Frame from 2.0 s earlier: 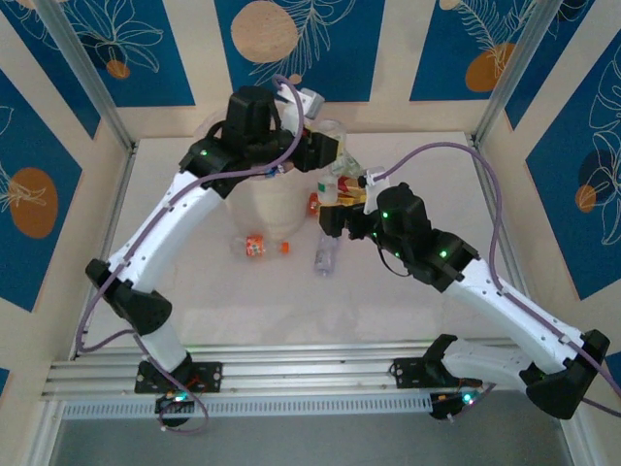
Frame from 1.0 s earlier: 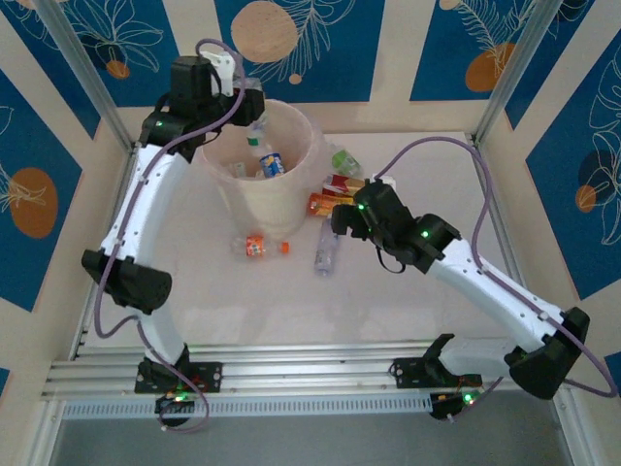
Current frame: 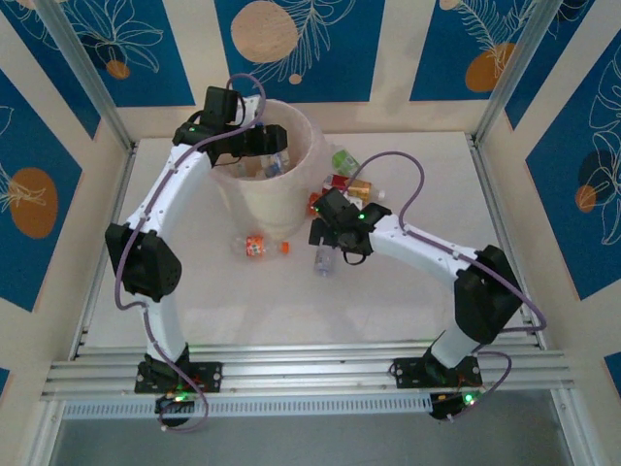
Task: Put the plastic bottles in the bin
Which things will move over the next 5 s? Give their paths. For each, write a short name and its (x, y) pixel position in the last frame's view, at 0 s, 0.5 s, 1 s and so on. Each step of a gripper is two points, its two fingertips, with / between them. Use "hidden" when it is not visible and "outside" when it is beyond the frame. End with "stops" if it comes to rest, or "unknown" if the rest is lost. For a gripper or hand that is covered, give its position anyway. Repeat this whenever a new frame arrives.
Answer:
clear water bottle with white cap: (327, 248) (327, 248) (327, 248) (328, 248) (329, 247) (336, 229) (352, 209) (349, 201) (344, 198) (318, 177) (288, 150)
robot's left gripper: (265, 144)/(285, 141) (252, 136)/(282, 132) (224, 131)/(258, 129) (205, 139)/(241, 136) (201, 152)/(236, 147) (202, 150)/(238, 145) (268, 160)/(299, 163) (325, 165)/(345, 170) (339, 165)/(347, 166) (340, 164)/(345, 165) (306, 129)/(313, 131)
robot's right gripper: (320, 235)/(356, 241) (318, 245)/(351, 250) (315, 251)/(346, 255) (317, 255)/(341, 258) (319, 256)/(336, 258) (323, 243)/(339, 243) (342, 228)/(359, 227) (336, 222)/(353, 218) (329, 222)/(346, 217) (322, 223)/(347, 215) (315, 222)/(354, 210)

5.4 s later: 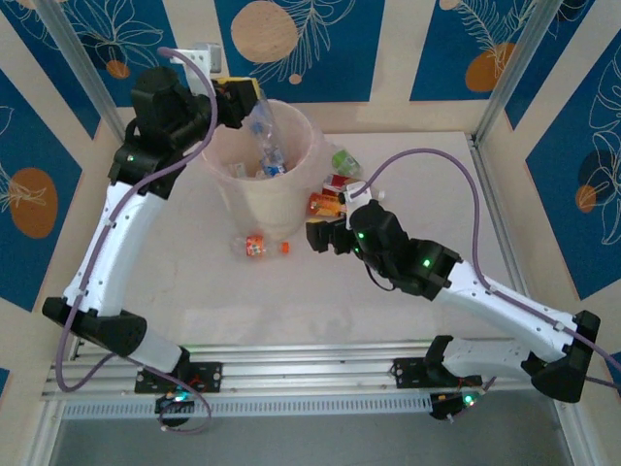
clear water bottle with white cap: (264, 128) (258, 124) (266, 138) (272, 145) (285, 157) stops
clear bottle with orange label and cap: (259, 247) (259, 247) (259, 247) (259, 247) (259, 247) (259, 247) (259, 247) (259, 247) (259, 247) (272, 252) (285, 257)
robot's left gripper: (245, 82)/(254, 83) (239, 80)/(248, 79) (255, 104)/(264, 103) (268, 117)/(276, 115) (256, 126)/(277, 122) (214, 118)/(249, 112) (175, 195)/(212, 184) (182, 248)/(205, 234) (205, 245)/(218, 235) (226, 248)/(237, 241) (250, 259)/(261, 253)
robot's right gripper: (314, 221)/(352, 209) (319, 223)/(357, 215) (347, 213)/(386, 218) (347, 214)/(385, 221) (346, 215)/(384, 221) (347, 215)/(384, 221) (345, 220)/(382, 225) (338, 230)/(373, 235) (332, 232)/(367, 238) (331, 235)/(365, 241) (326, 244)/(359, 255)

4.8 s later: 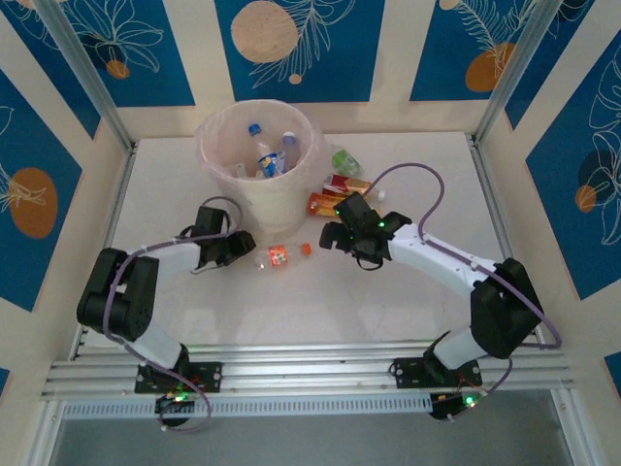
clear bottle with orange label and cap: (281, 255) (290, 259) (294, 259) (294, 259) (301, 263) (306, 268) (307, 251) (307, 229) (307, 217) (309, 213) (309, 209)
robot's left gripper: (242, 252)/(253, 246) (253, 271)/(263, 265) (262, 274)/(272, 268) (262, 274)/(272, 268) (249, 275)/(263, 268) (224, 255)/(246, 245) (230, 211)/(259, 205) (282, 174)/(301, 178) (292, 174)/(307, 180) (303, 183)/(312, 190) (309, 185)/(313, 187)
robot's right gripper: (329, 240)/(363, 249) (310, 258)/(342, 268) (293, 257)/(325, 266) (280, 263)/(310, 268) (286, 273)/(309, 273) (300, 280)/(317, 277) (298, 256)/(315, 248) (299, 236)/(316, 226) (298, 230)/(316, 220) (300, 226)/(317, 217) (302, 225)/(319, 217)

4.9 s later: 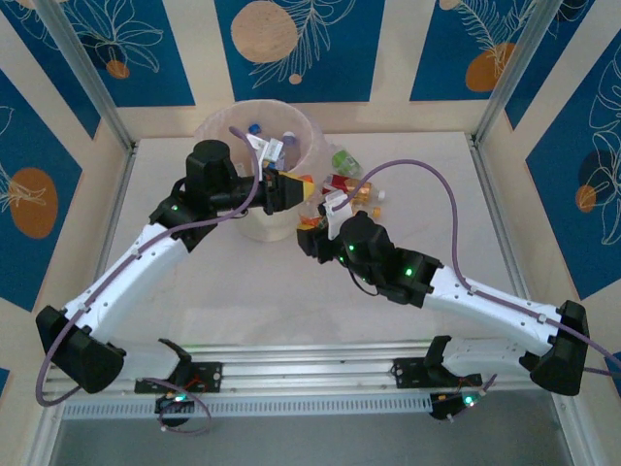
clear bottle with orange label and cap: (310, 211) (309, 201) (259, 132) (235, 120) (244, 147) (247, 154) stops
robot's left gripper: (309, 185)/(313, 188) (306, 173)/(310, 176) (244, 101)/(252, 102) (221, 92)/(229, 92) (237, 119)/(248, 119) (233, 121)/(258, 122) (216, 115)/(251, 116) (205, 123)/(241, 125) (204, 125)/(240, 126) stops
robot's right gripper: (301, 226)/(319, 217) (293, 225)/(328, 209) (316, 209)/(352, 200) (352, 188)/(385, 195) (352, 188)/(380, 194) (347, 194)/(374, 199) (345, 198)/(373, 202) (344, 200)/(371, 204) (335, 211)/(363, 213) (338, 214)/(367, 214) (335, 219)/(363, 217)

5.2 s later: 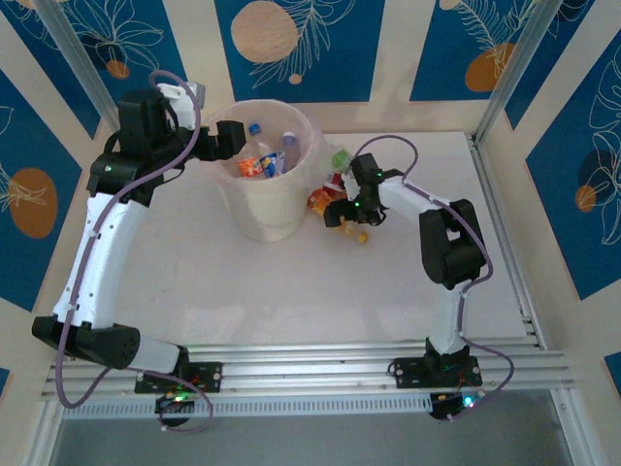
orange juice bottle with yellow cap: (337, 216) (333, 217) (338, 212) (356, 187) (348, 179) (341, 178) (339, 173) (260, 92) (252, 112) (255, 124) (258, 136)
robot's left gripper: (205, 128)/(241, 129) (205, 129)/(241, 129) (206, 130)/(241, 130) (264, 139)/(293, 147) (319, 151)/(343, 159) (328, 148)/(342, 152) (325, 142)/(337, 145) (237, 69)/(252, 67) (230, 93)/(243, 85) (242, 108)/(255, 101) (244, 132)/(266, 120)
robot's right gripper: (330, 223)/(357, 220) (324, 228)/(345, 225) (333, 225)/(348, 222) (352, 197)/(370, 194) (336, 194)/(353, 187) (328, 192)/(345, 185) (321, 193)/(351, 181) (332, 191)/(370, 179) (339, 194)/(378, 185) (344, 191)/(384, 186) (355, 188)/(394, 188)

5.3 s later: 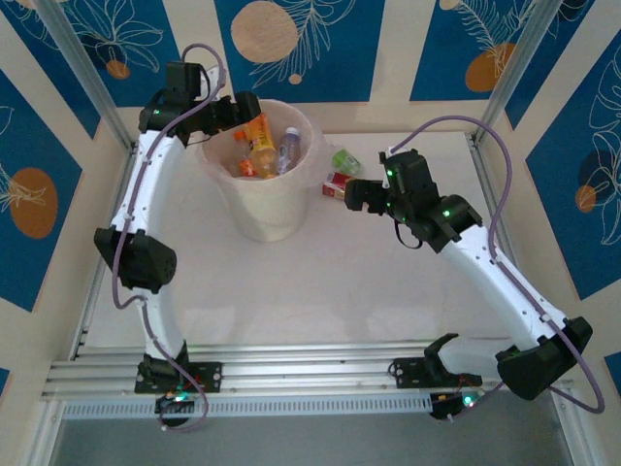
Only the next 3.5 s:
bottle with red and gold label: (352, 188) (352, 189) (352, 190) (351, 191) (347, 192) (345, 193) stops
robot's left gripper: (233, 119)/(257, 109) (254, 118)/(273, 114) (255, 127)/(275, 124) (238, 114)/(267, 111) (220, 115)/(255, 113) (216, 118)/(252, 116) stops
robot's right gripper: (354, 189)/(393, 189) (358, 171)/(393, 174) (350, 174)/(377, 177) (344, 178)/(370, 180) (343, 181)/(369, 182) (339, 181)/(364, 181) (335, 196)/(362, 194) (328, 202)/(353, 197)

